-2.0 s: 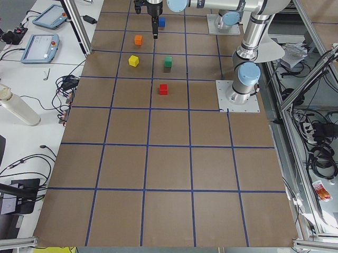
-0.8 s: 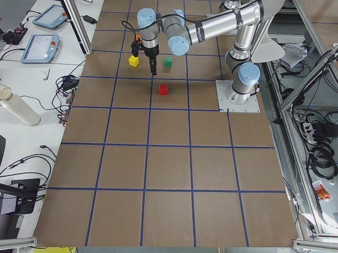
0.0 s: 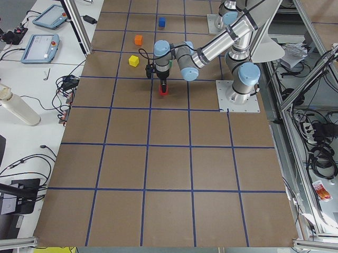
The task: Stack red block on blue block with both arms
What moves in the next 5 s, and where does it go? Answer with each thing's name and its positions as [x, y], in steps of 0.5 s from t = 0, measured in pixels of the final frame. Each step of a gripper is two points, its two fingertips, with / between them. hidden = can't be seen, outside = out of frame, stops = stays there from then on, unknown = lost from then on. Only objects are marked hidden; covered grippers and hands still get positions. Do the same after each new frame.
red block: [163, 89] [159, 82] [155, 75] [154, 67] [157, 54] [160, 47] [162, 49] stops
robot's left gripper: [165, 93]/[164, 83] [165, 94]/[164, 85] [159, 90]/[160, 84] [152, 62]/[153, 56] [155, 48]/[156, 43] [159, 50]/[160, 45] [161, 51]/[162, 42] [151, 44]/[152, 35] [145, 48]/[147, 38] [149, 50]/[152, 39] [154, 53]/[156, 41]
robot's right gripper: outside outside outside outside outside outside outside outside [159, 21]/[163, 13] [160, 41]/[164, 33] [160, 52]/[165, 44]

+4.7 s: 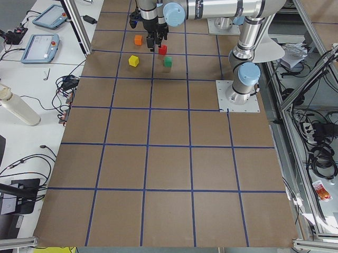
red block: [163, 50] [163, 50] [162, 47] [161, 41] [161, 26] [161, 12] [162, 13] [162, 16] stops
robot's right gripper: [159, 47]/[165, 40] [160, 53]/[166, 45] [161, 53]/[165, 48] [160, 45]/[163, 41] [160, 21]/[162, 16] [160, 12]/[161, 8] [161, 15]/[162, 10] [162, 17]/[163, 13] stops

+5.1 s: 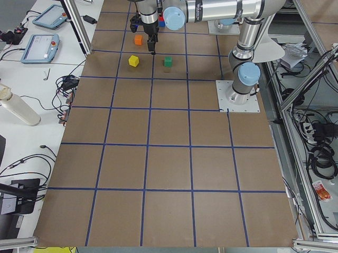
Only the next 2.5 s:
robot's left gripper: [154, 55]/[156, 43] [154, 55]/[156, 43] [154, 54]/[156, 43] [152, 51]/[154, 40] [151, 45]/[153, 34] [153, 44]/[155, 33]
robot's right gripper: [160, 18]/[162, 11] [152, 4]/outside outside [155, 0]/outside outside outside

